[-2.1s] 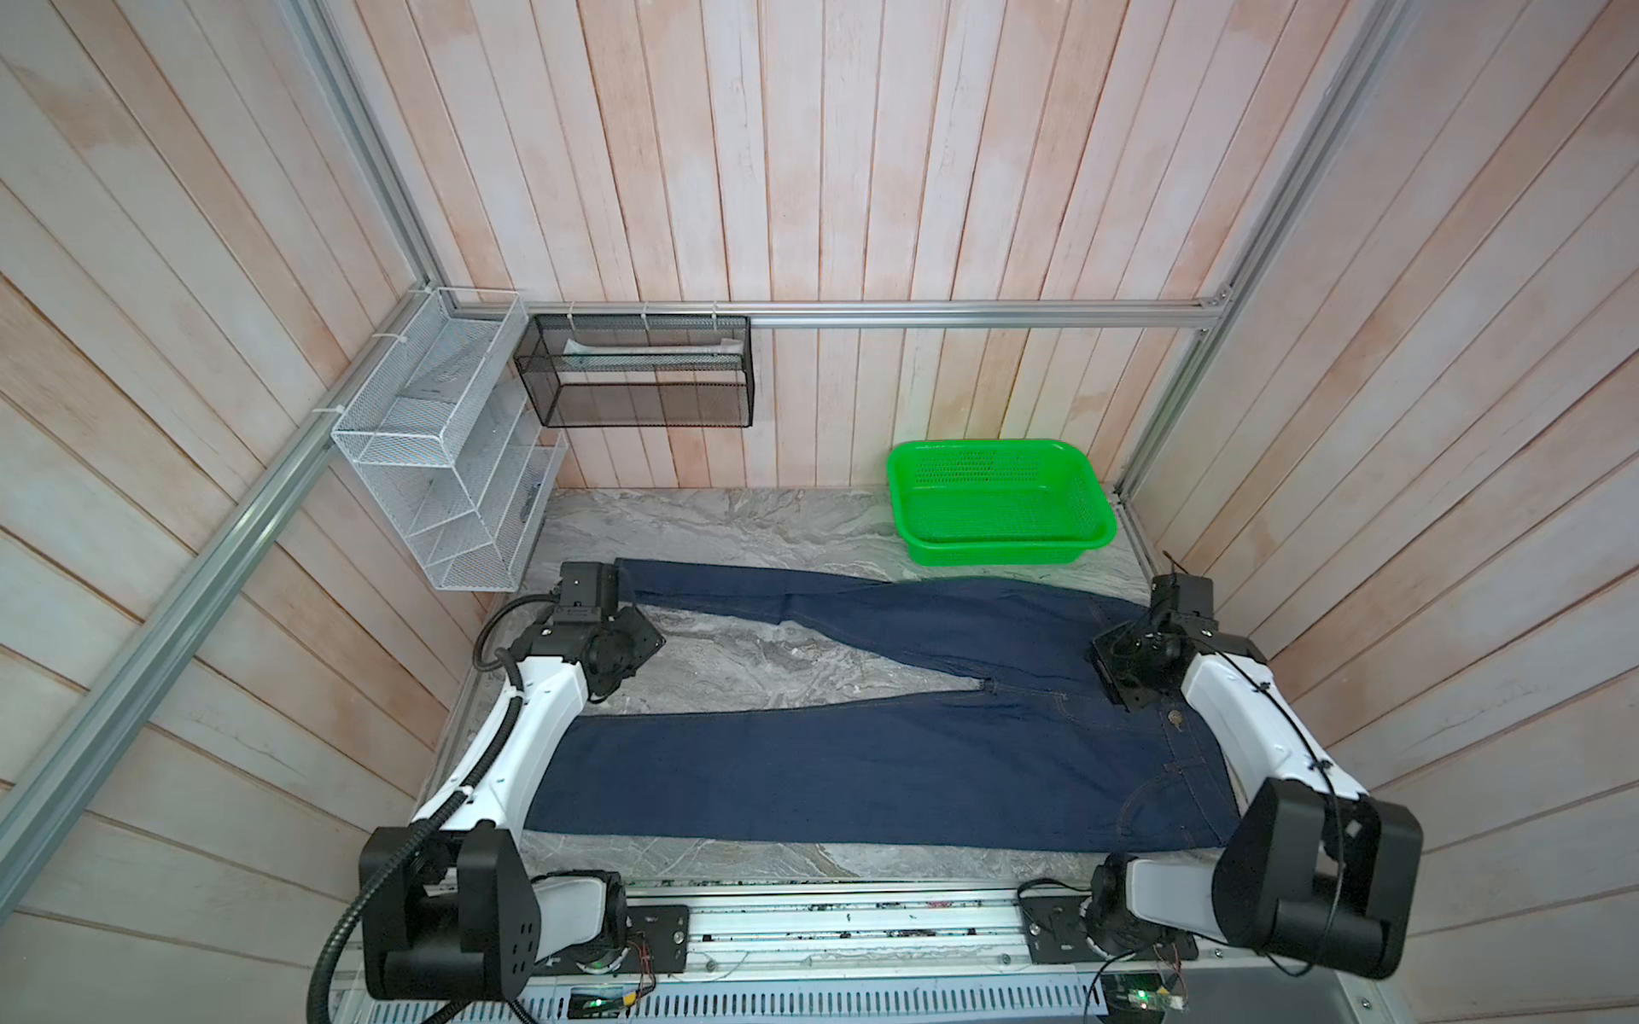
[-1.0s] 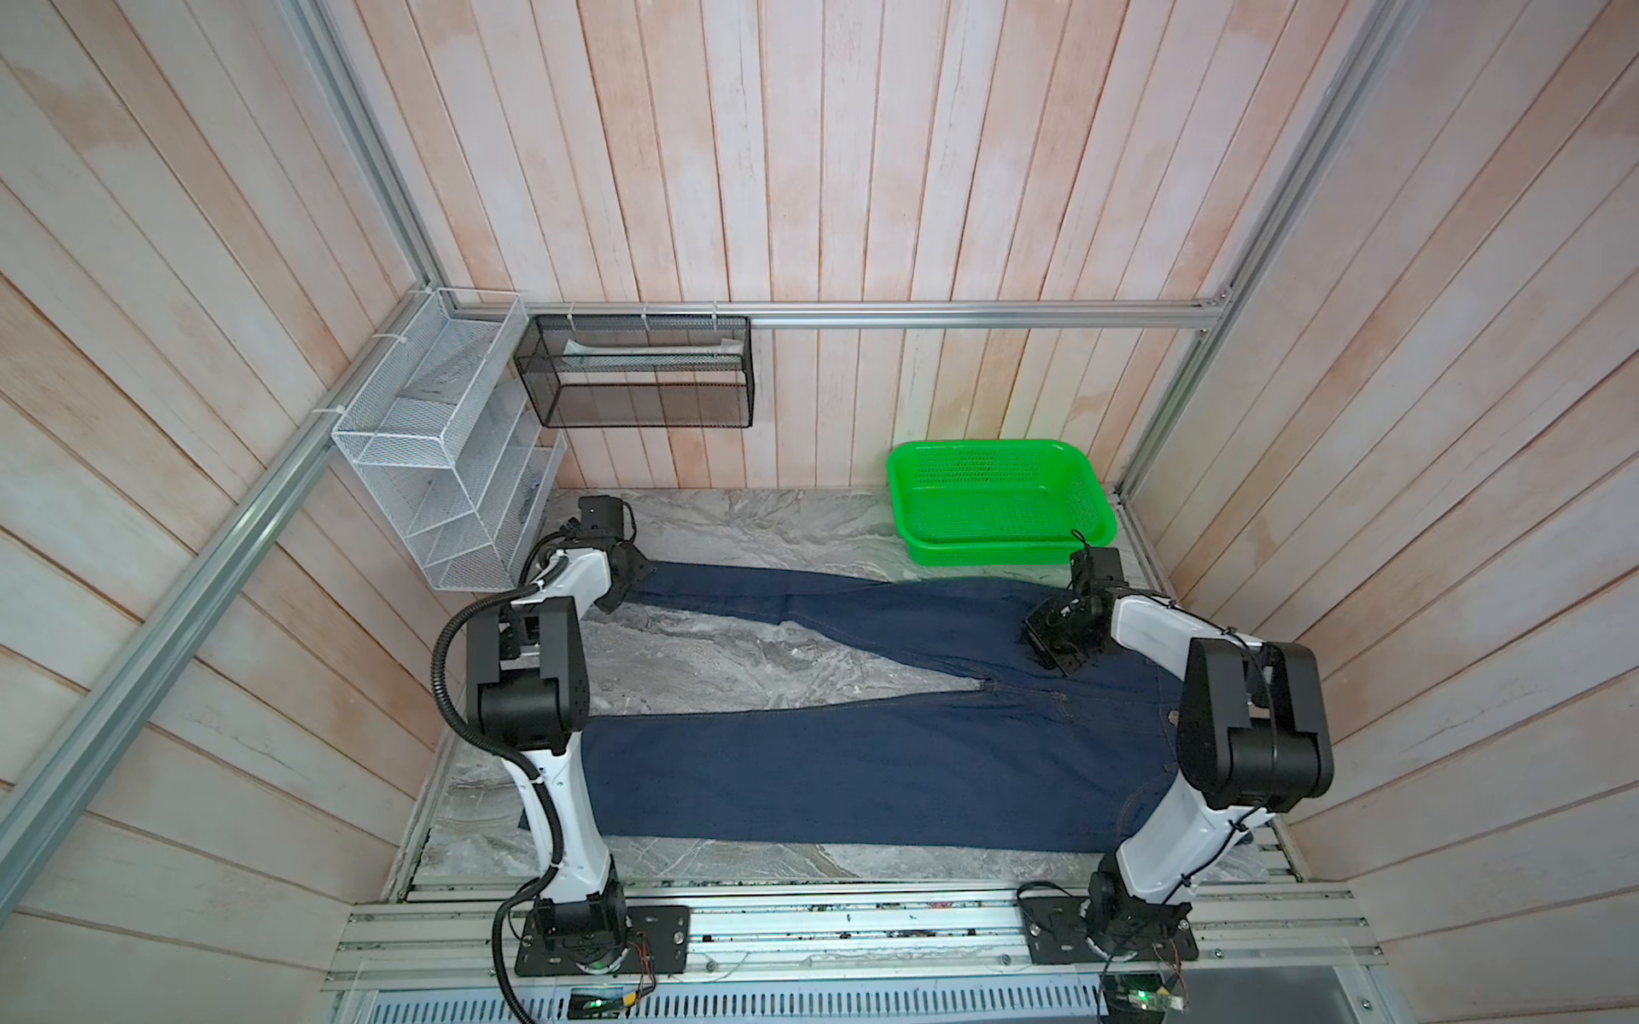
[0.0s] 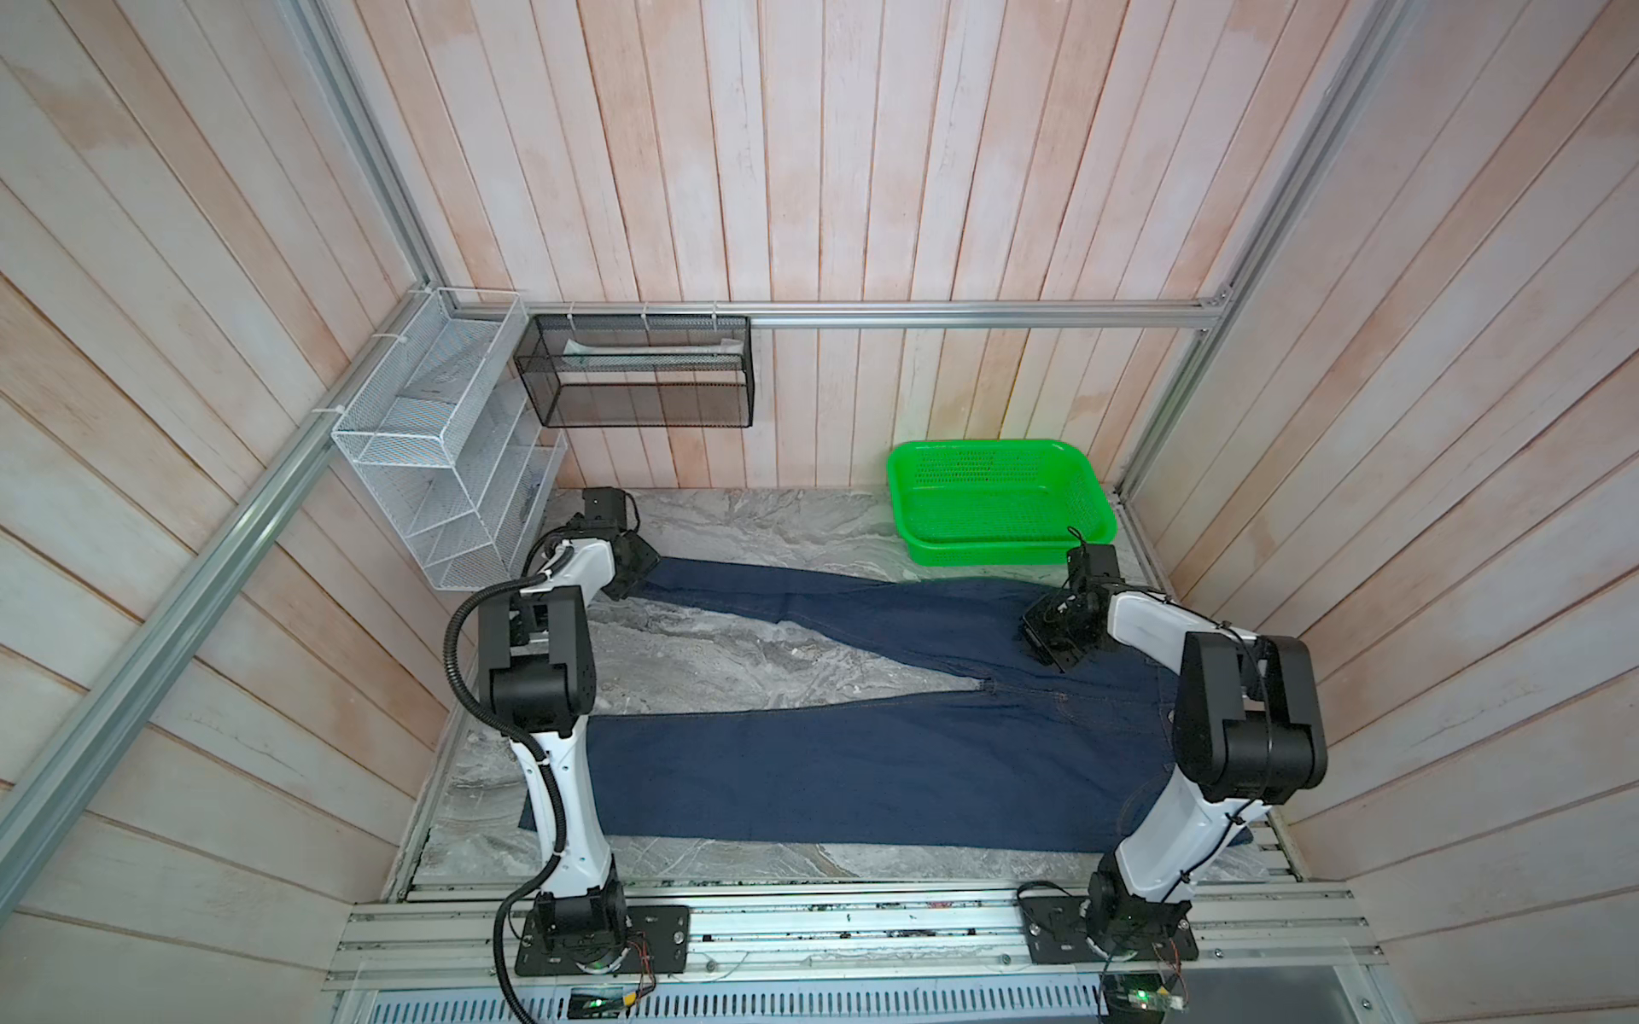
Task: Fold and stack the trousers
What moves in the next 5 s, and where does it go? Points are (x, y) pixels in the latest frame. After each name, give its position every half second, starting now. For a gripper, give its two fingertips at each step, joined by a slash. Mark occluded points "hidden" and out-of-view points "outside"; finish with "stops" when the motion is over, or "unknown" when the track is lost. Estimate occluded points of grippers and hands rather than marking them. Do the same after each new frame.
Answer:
robot's left gripper: (631, 580)/(647, 563) (641, 574)/(646, 567) (648, 513)/(648, 513) (667, 491)/(667, 491) (676, 492)/(676, 492) (623, 534)/(623, 534) (659, 513)/(659, 513) (637, 511)/(637, 511) (653, 522)/(661, 512) (627, 528)/(650, 501) (630, 572)/(649, 548)

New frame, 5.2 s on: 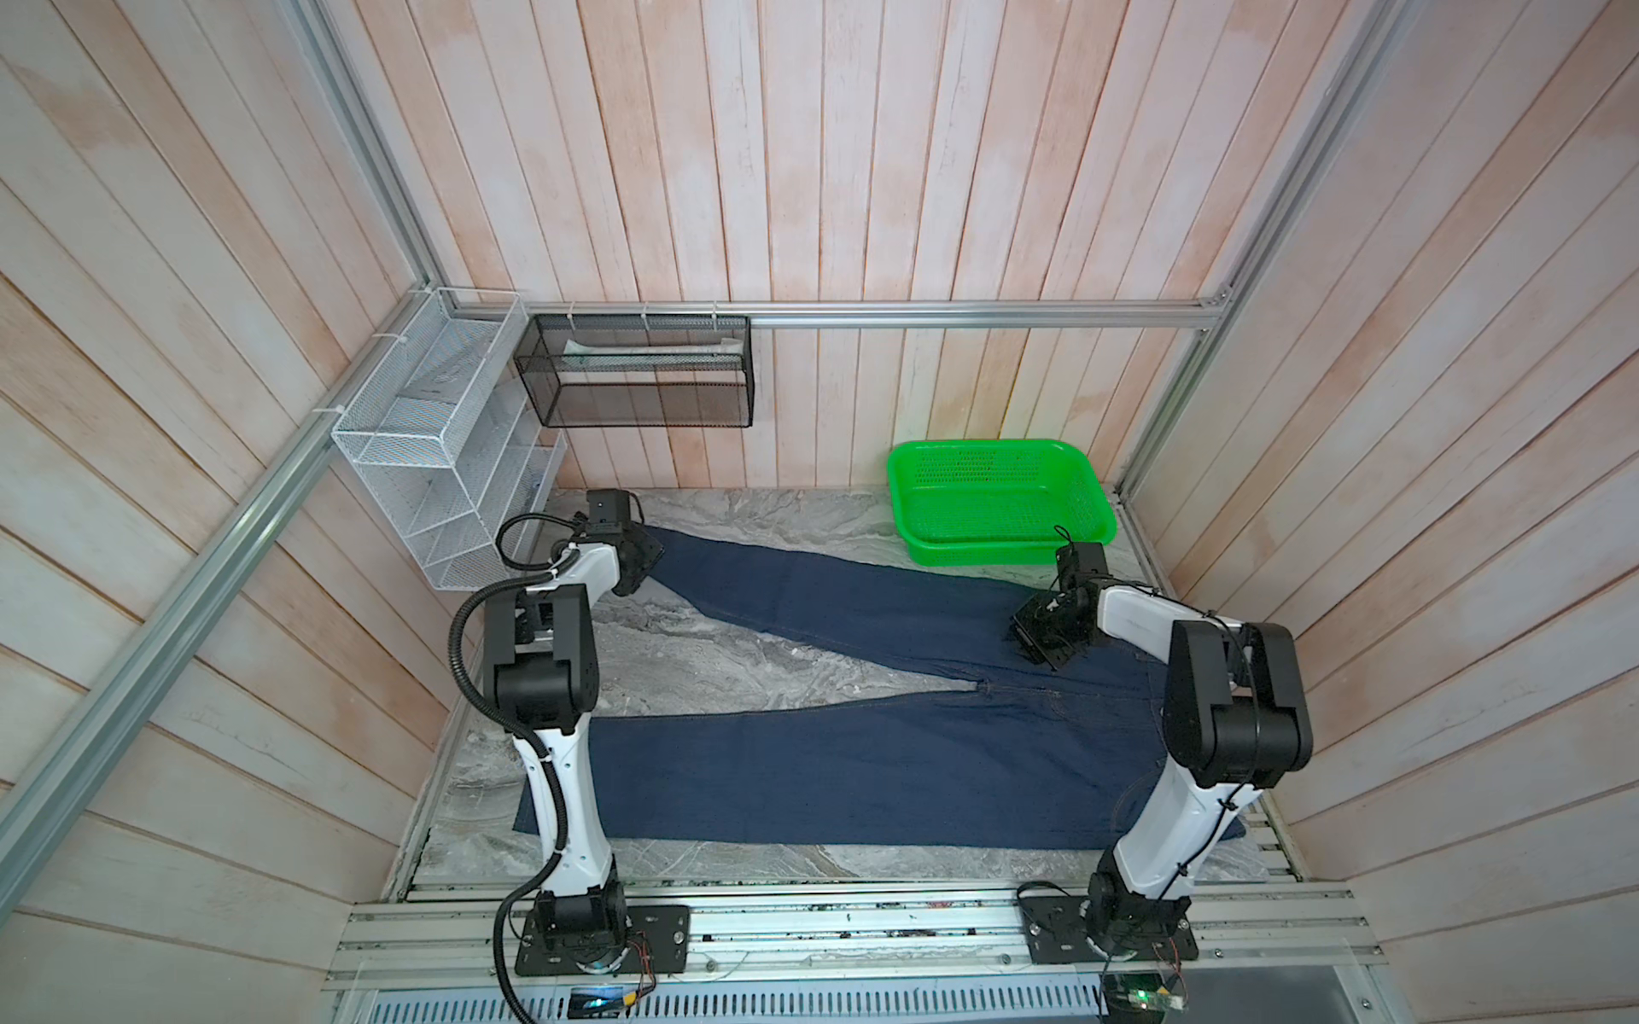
robot's left gripper: (638, 571)/(653, 551) (654, 564)/(655, 564) (754, 520)/(754, 520) (795, 568)/(801, 567) (773, 526)/(802, 520) (765, 539)/(788, 531) (760, 542)/(783, 533) (764, 539)/(777, 535) (764, 545)/(782, 542) (757, 560)/(767, 560) (748, 568)/(769, 567)

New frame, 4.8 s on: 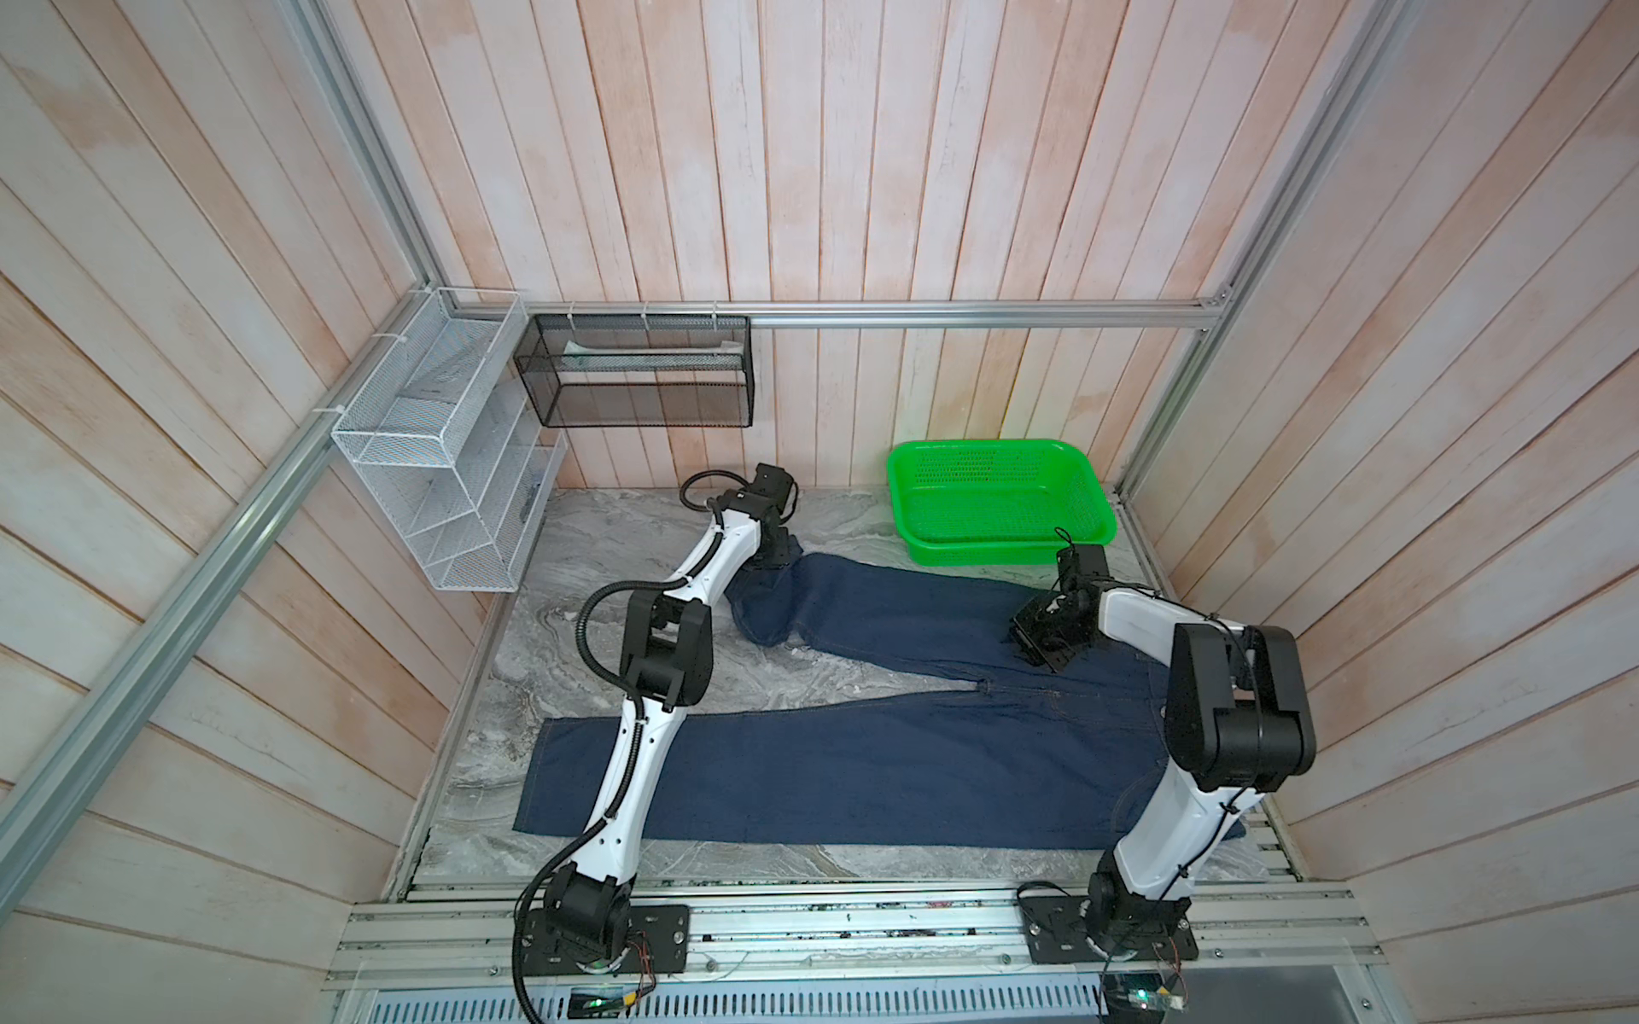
dark blue denim trousers: (925, 724) (925, 724) (923, 726) (920, 727) (917, 727) (914, 725) (909, 724) (907, 726) (901, 727) stops
robot's left gripper: (753, 566)/(769, 565) (754, 572)/(765, 571) (753, 576)/(757, 575) (735, 582)/(743, 581) (728, 582)/(733, 581) (716, 563)/(720, 563) (657, 590)/(661, 589) (617, 645)/(620, 644) (579, 659)/(580, 658) (577, 647)/(601, 631) (661, 646)/(682, 639)

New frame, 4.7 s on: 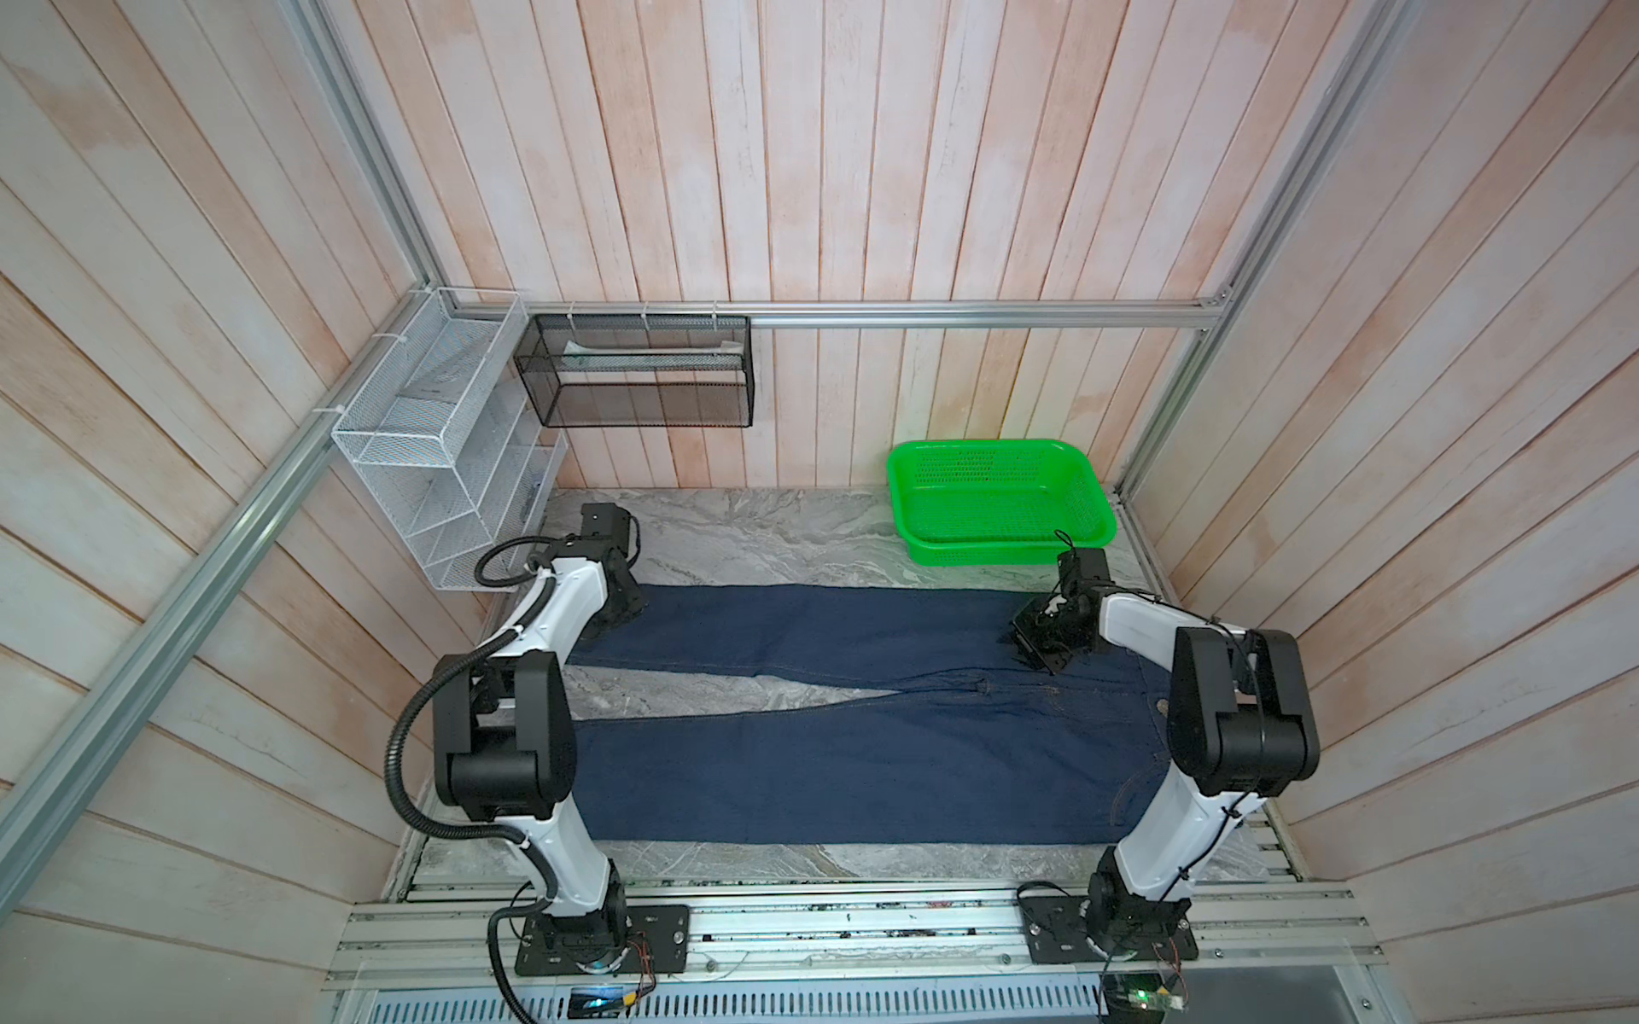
robot's left gripper: (600, 626)/(621, 615) (640, 650)/(660, 641) (629, 630)/(651, 621) (638, 615)/(660, 606) (632, 584)/(667, 569) (607, 611)/(648, 588) (593, 598)/(636, 575) (588, 571)/(631, 548) stops
robot's right gripper: (999, 641)/(1009, 653) (1006, 644)/(1018, 659) (1059, 647)/(1073, 663) (1082, 621)/(1091, 635) (1111, 594)/(1122, 613) (1160, 615)/(1165, 635) (1186, 561)/(1186, 585) (1142, 551)/(1143, 570) (1142, 578)/(1144, 596) (1134, 589)/(1135, 601) (1131, 592)/(1131, 592)

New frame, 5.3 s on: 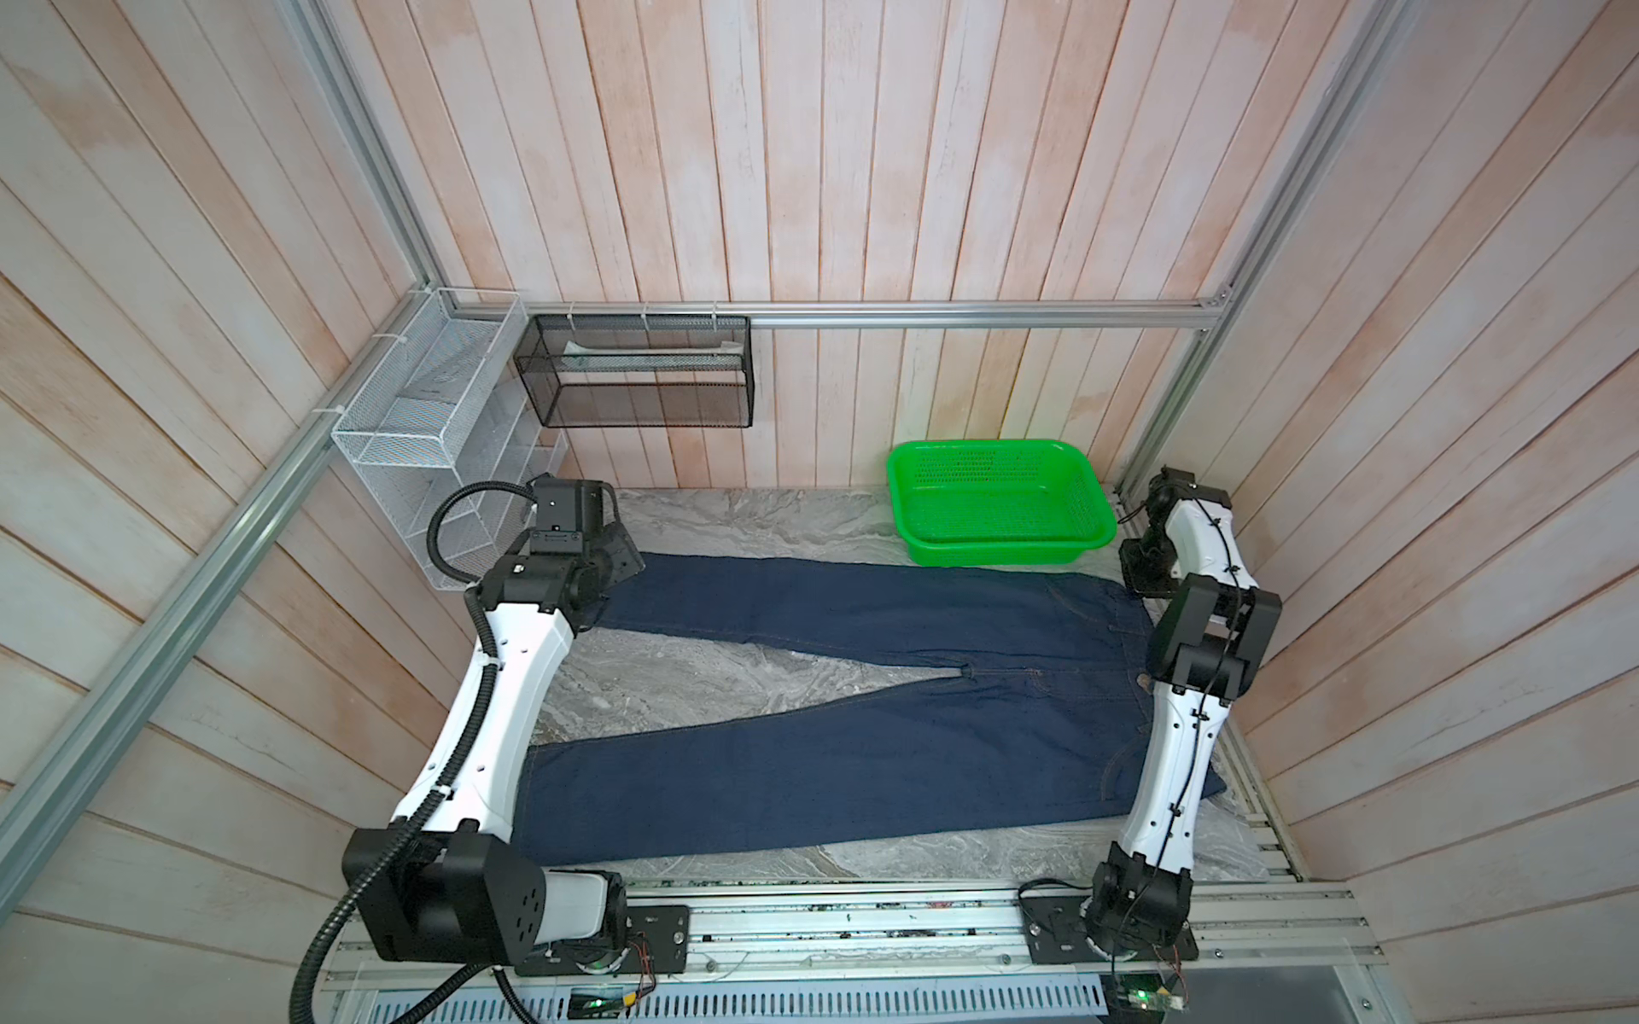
dark blue denim trousers: (886, 709) (886, 709) (886, 709) (889, 714) (889, 717) (889, 717) (889, 717) (883, 698) (882, 688) (884, 681) (886, 673)
robot's left gripper: (580, 570)/(623, 548) (607, 580)/(644, 559) (585, 544)/(617, 524) (584, 538)/(613, 520) (590, 552)/(618, 537) (593, 558)/(613, 549) (605, 557)/(605, 556) (579, 500)/(580, 500) (565, 521)/(566, 520) (572, 530)/(572, 530) (555, 481)/(556, 481)
robot's right gripper: (1131, 594)/(1131, 594) (1121, 599)/(1121, 599) (1125, 609)/(1125, 609) (1148, 636)/(1148, 636) (1154, 642)/(1154, 642) (1159, 637)/(1159, 637) (1155, 638)/(1155, 638) (1156, 596)/(1156, 596) (1174, 562)/(1174, 563) (1161, 548)/(1161, 548) (1134, 506)/(1134, 506)

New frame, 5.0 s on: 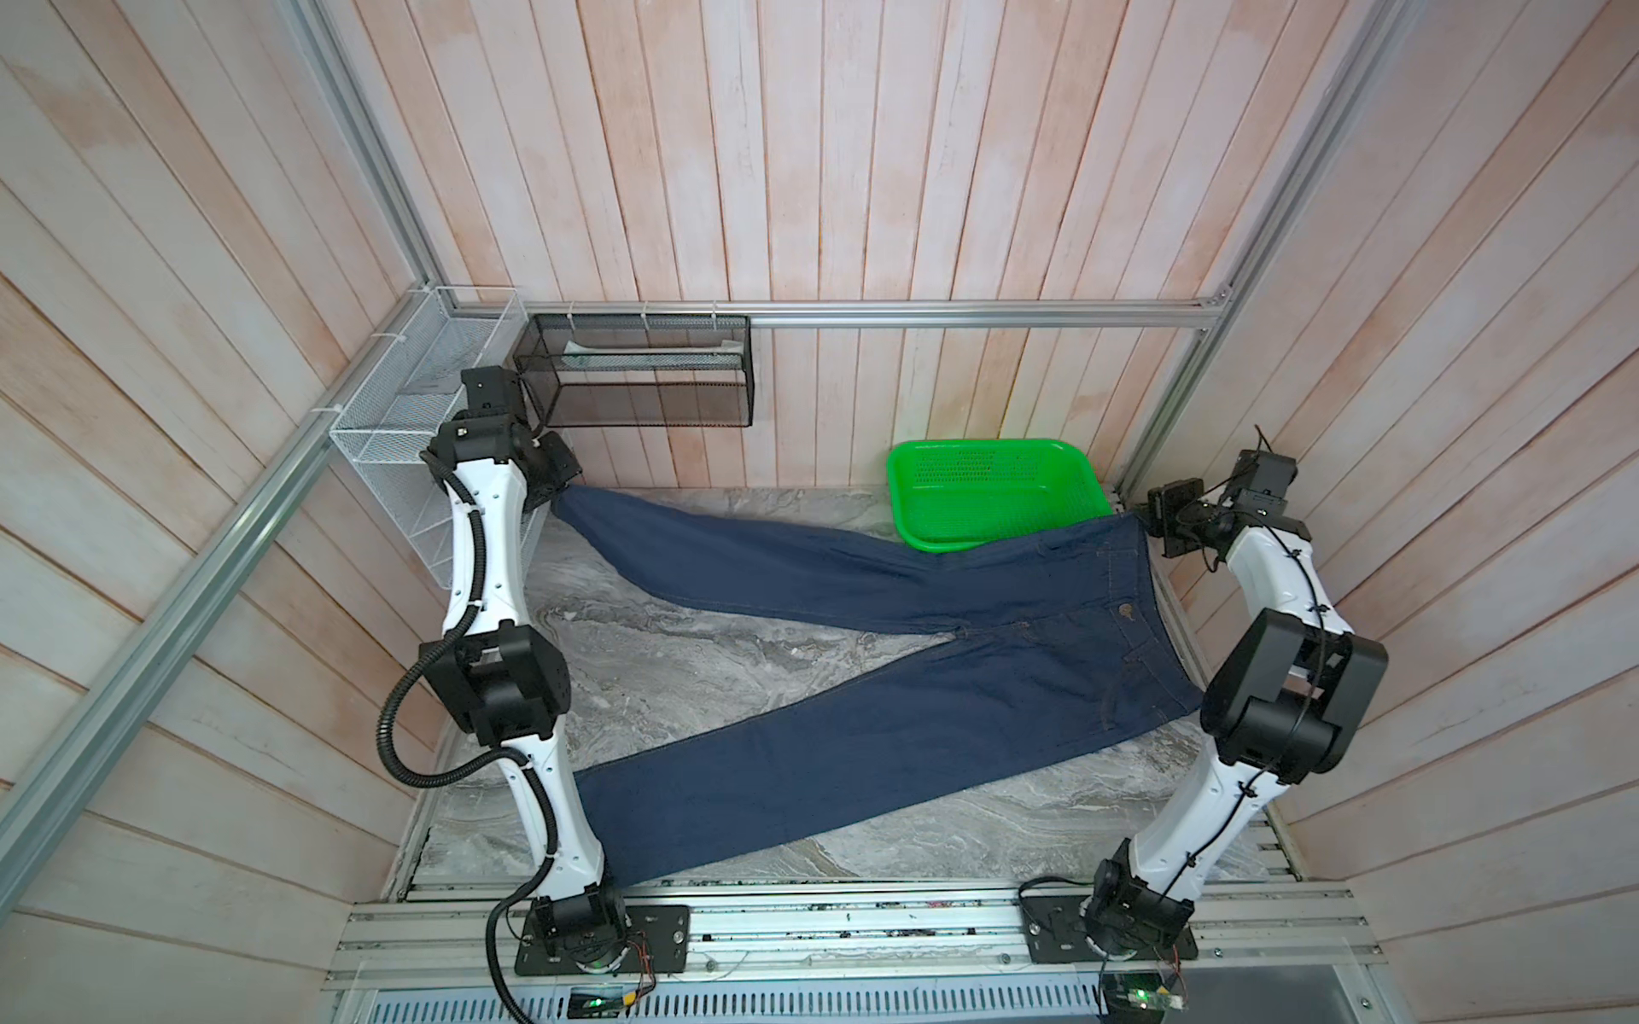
dark blue denim trousers: (886, 673) (886, 666) (860, 694) (863, 719) (861, 731) (860, 738) (864, 747) (871, 760) stops
robot's left gripper: (555, 481)/(556, 481) (555, 487)/(556, 487) (517, 553)/(518, 552) (545, 675)/(545, 674) (537, 713)/(538, 713) (520, 727)/(520, 726) (520, 740)/(520, 739) (523, 756)/(523, 755) (514, 776)/(536, 740) (541, 744)/(562, 712) (547, 737)/(568, 705)
robot's right gripper: (1134, 506)/(1134, 506) (1125, 490)/(1125, 490) (1165, 559)/(1165, 559) (1189, 602)/(1189, 602) (1200, 642)/(1200, 642) (1222, 666)/(1222, 667) (1221, 688)/(1221, 688) (1234, 739)/(1234, 740) (1245, 728)/(1249, 751) (1045, 618)/(1056, 630) (886, 716)/(894, 720)

